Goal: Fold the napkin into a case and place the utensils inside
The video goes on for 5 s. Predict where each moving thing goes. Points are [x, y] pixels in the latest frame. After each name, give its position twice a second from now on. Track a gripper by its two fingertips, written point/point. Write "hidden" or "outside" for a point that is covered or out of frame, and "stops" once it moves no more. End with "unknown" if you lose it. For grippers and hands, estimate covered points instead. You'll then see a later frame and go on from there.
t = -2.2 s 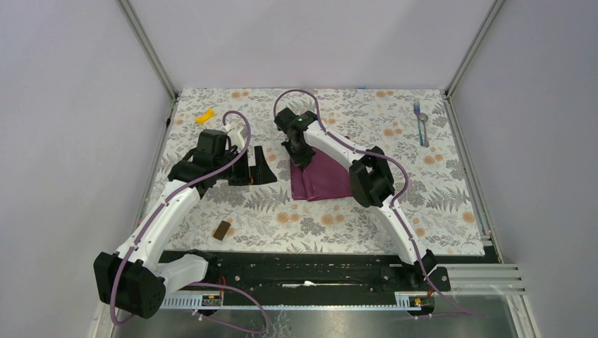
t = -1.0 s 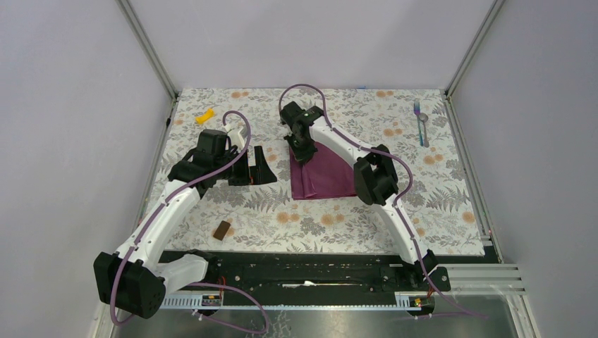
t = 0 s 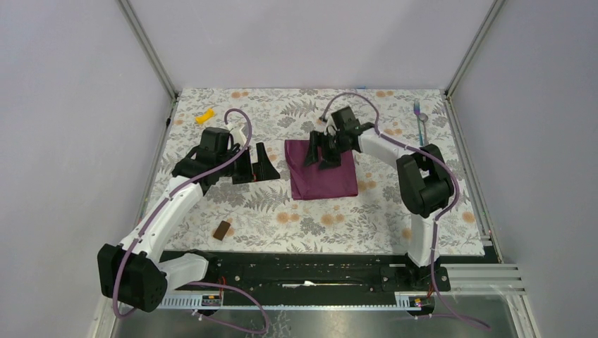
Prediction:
purple cloth napkin: [321, 169] [321, 169] [321, 169] [337, 165] [342, 163] [345, 163] [339, 164] [333, 164] [323, 172] [318, 176] [316, 178]
robot's left gripper: [259, 179]/[279, 175] [261, 180]/[281, 176] [272, 180]/[291, 176] [304, 159]/[324, 156] [299, 156]/[318, 152] [300, 180]/[312, 177] [293, 189]/[309, 180] [305, 165]/[317, 161] [280, 206]/[296, 198] [279, 215]/[290, 202] [280, 212]/[289, 201]
robot's right gripper: [303, 165]/[318, 168] [284, 181]/[294, 183] [325, 180]/[332, 182] [367, 169]/[373, 172] [364, 156]/[377, 161] [369, 173]/[380, 178] [365, 188]/[375, 196] [361, 165]/[368, 168] [342, 175]/[355, 177] [356, 194]/[365, 200] [351, 200]/[363, 203]

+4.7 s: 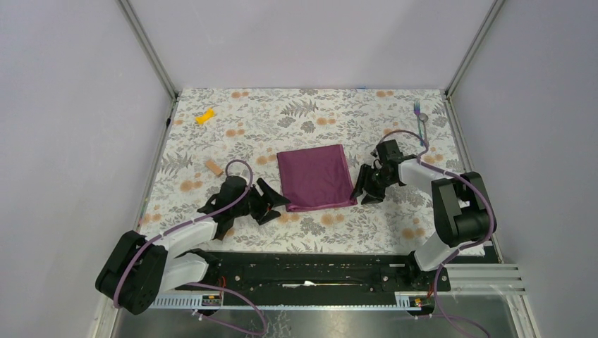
robot's left gripper: [280, 213]/[289, 201] [279, 212]/[288, 201] [279, 213]/[287, 203] [285, 219]/[293, 209] [291, 217]/[296, 210] [299, 203]/[299, 203] [294, 188]/[294, 188] [291, 202]/[291, 202] [289, 207]/[289, 206] [284, 204]/[289, 201] [293, 203]/[293, 202]
robot's right gripper: [351, 198]/[361, 202] [352, 202]/[362, 204] [358, 203]/[359, 203] [357, 203]/[357, 203] [355, 202]/[355, 202] [355, 201]/[355, 201] [349, 181]/[349, 181] [350, 193]/[350, 193] stops

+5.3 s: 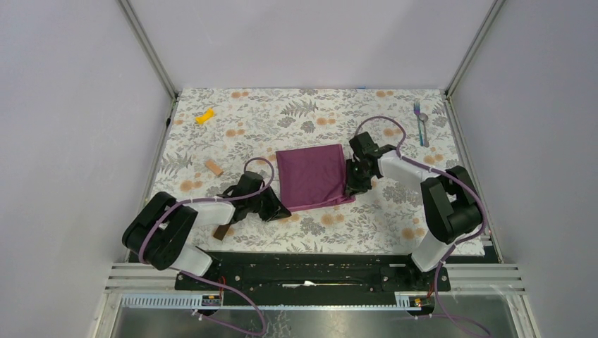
robot's left gripper: [290, 214]/[290, 213] [290, 214]/[292, 213] [292, 192]/[298, 188] [292, 196]/[297, 192] [292, 208]/[295, 205] [291, 209]/[295, 206] [291, 210]/[294, 207] [292, 210]/[294, 208] [293, 210]/[295, 208] [295, 195]/[302, 189] [295, 185]/[301, 180]
robot's right gripper: [345, 193]/[349, 194] [317, 184]/[327, 184] [326, 194]/[334, 195] [330, 196]/[337, 197] [335, 192]/[343, 196] [328, 179]/[340, 182] [274, 179]/[284, 185] [264, 164]/[273, 170] [263, 142]/[271, 148] [295, 124]/[304, 131] [311, 143]/[318, 150]

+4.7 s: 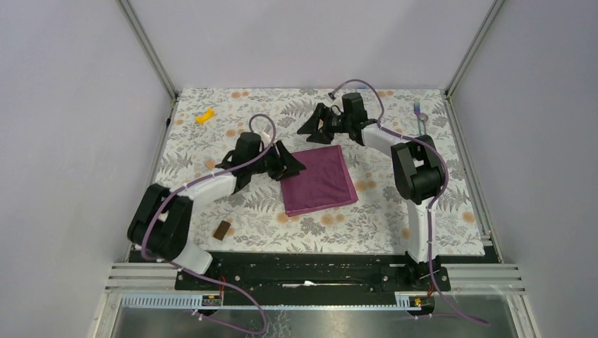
robot's left gripper: [299, 172]/[305, 167] [293, 191]/[299, 187] [287, 184]/[298, 179] [280, 209]/[287, 206] [287, 210]/[290, 208] [289, 211]/[292, 210] [288, 212]/[292, 210] [283, 212]/[293, 208] [284, 211]/[287, 210] stops
robot's right gripper: [298, 132]/[307, 139] [323, 141]/[330, 148] [338, 153]/[354, 159] [350, 197]/[353, 198] [351, 199]/[356, 201] [351, 199]/[354, 200] [352, 199]/[352, 199] [346, 187]/[346, 187] [331, 188]/[331, 188] [290, 169]/[290, 169] [284, 160]/[284, 160]

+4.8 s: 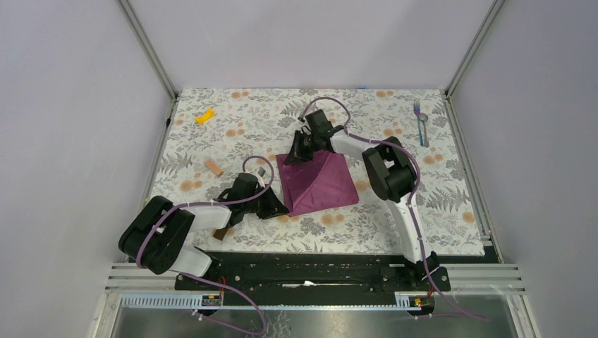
robot's left gripper: [287, 212]/[288, 211] [288, 212]/[289, 211] [287, 213]/[290, 211] [286, 210]/[289, 208] [294, 204]/[295, 203] [296, 206]/[296, 206] [294, 209]/[300, 206] [282, 159]/[292, 156] [278, 162]/[285, 160] [281, 162]/[283, 161] [278, 163]/[280, 163]
robot's right gripper: [285, 163]/[285, 163] [282, 158]/[282, 158] [281, 158]/[281, 158] [280, 158]/[285, 160] [304, 147]/[309, 152] [318, 144]/[322, 151] [327, 121]/[335, 130] [323, 178]/[327, 179] [331, 192]/[332, 192] stops

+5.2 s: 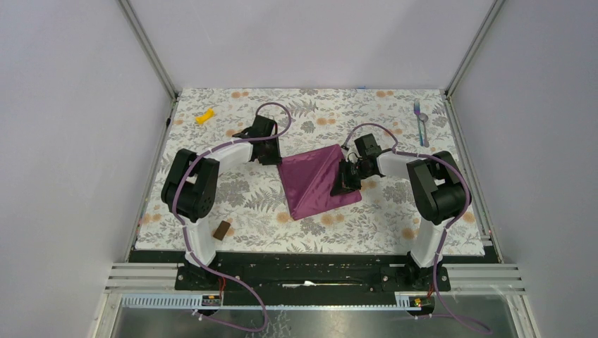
robot's right gripper: [331, 194]/[331, 194] [331, 194]/[331, 194] [331, 194]/[331, 194] [328, 195]/[328, 195] [286, 189]/[287, 189] [298, 210]/[298, 210] [285, 214]/[296, 208] [291, 214]/[294, 211] [295, 216]/[298, 213] [290, 210]/[294, 205] [292, 213]/[297, 207]

